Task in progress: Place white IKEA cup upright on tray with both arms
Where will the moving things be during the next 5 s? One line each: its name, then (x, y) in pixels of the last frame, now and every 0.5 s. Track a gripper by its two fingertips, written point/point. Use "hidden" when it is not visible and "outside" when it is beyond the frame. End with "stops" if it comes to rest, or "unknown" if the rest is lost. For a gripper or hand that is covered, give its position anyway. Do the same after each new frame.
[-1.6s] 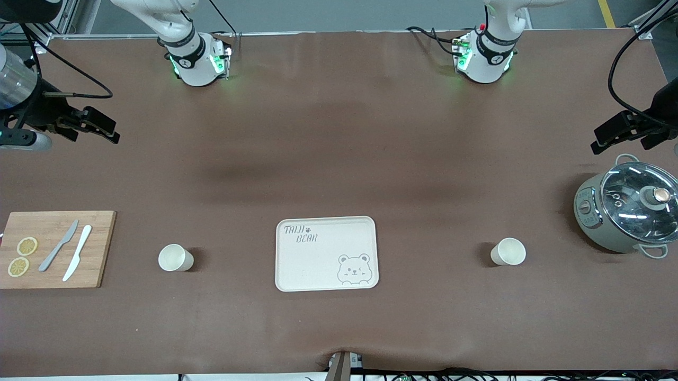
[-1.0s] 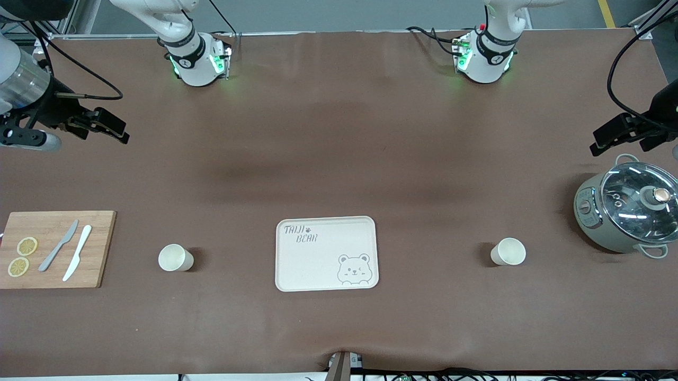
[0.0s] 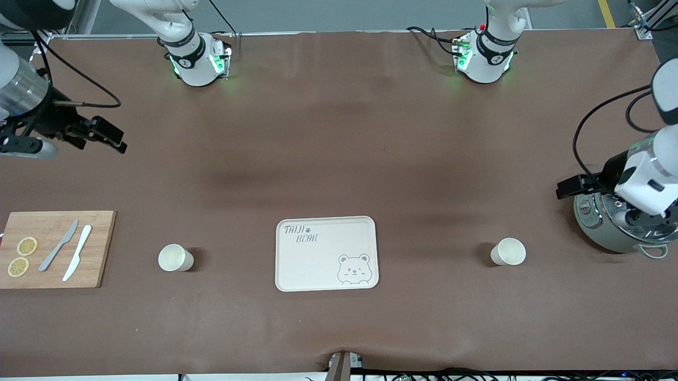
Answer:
white cup: (176, 258) (176, 258) (176, 258) (176, 258) (176, 258) (176, 258) (176, 262) (176, 265) (177, 267) (187, 264) (196, 260)
white cup: (507, 252) (507, 252) (507, 252) (507, 252) (507, 252) (507, 252) (506, 255) (504, 259) (498, 261) (460, 258) (423, 255)
robot's left gripper: (560, 194)/(600, 190) (533, 227)/(568, 223) (515, 246)/(546, 242) (510, 250)/(540, 247) (503, 249)/(532, 246) (510, 249)/(524, 247) (516, 249)/(517, 249) (519, 255)/(520, 254) (507, 259)/(509, 259) (473, 259)/(474, 258) (429, 249)/(430, 248)
robot's right gripper: (87, 146)/(125, 149) (110, 202)/(143, 205) (123, 230)/(154, 233) (142, 252)/(170, 255) (164, 262)/(191, 264) (168, 266)/(195, 269) (172, 267)/(197, 269) (186, 268)/(190, 269) (186, 269)/(187, 269) (193, 262)/(194, 263) (200, 261)/(201, 261)

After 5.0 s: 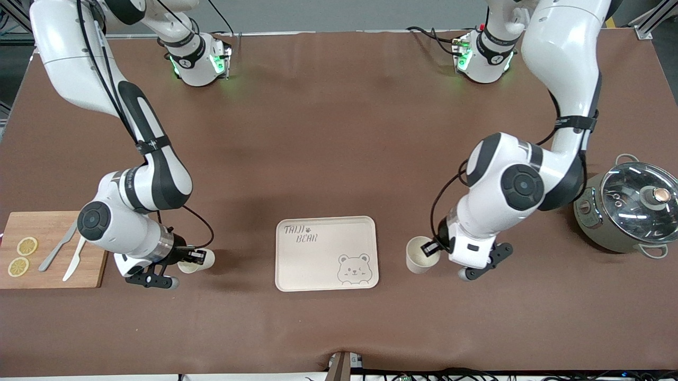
white cup: (196, 260) (206, 258) (216, 256) (235, 250) (258, 241) (276, 236) (291, 233) (296, 237) (296, 240) stops
white cup: (423, 255) (397, 249) (372, 243) (359, 238) stops
robot's left gripper: (429, 249)/(430, 248) (397, 244)/(399, 243) (373, 239)/(374, 239) (366, 233)/(367, 232) (366, 234)/(370, 232) (358, 243)/(379, 229) (379, 254)/(404, 235) (420, 240)/(449, 221) (478, 223)/(513, 207) (543, 199)/(582, 190) (583, 183)/(625, 179)
robot's right gripper: (200, 261)/(201, 261) (200, 261)/(201, 262) (216, 259)/(217, 259) (241, 251)/(242, 251) (263, 243)/(264, 243) (283, 237)/(284, 237) (296, 233)/(297, 234) (301, 238)/(302, 239) (304, 243)/(305, 243) (302, 245)/(303, 245) (299, 245)/(308, 248)

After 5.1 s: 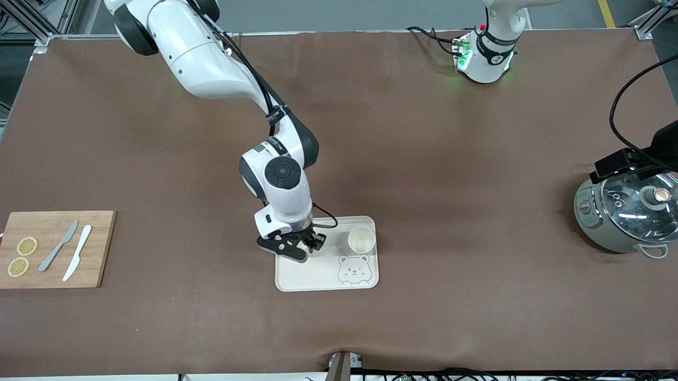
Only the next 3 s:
robot's left gripper: (593, 180)/(636, 176) (600, 180)/(643, 176) (602, 185)/(647, 184) (599, 185)/(644, 182) (589, 160)/(636, 158) (592, 153)/(639, 151) (592, 153)/(639, 151)
robot's right gripper: (296, 244)/(311, 250) (283, 231)/(314, 242) (229, 173)/(268, 184) (114, 153)/(158, 158) (33, 148)/(78, 149) stops

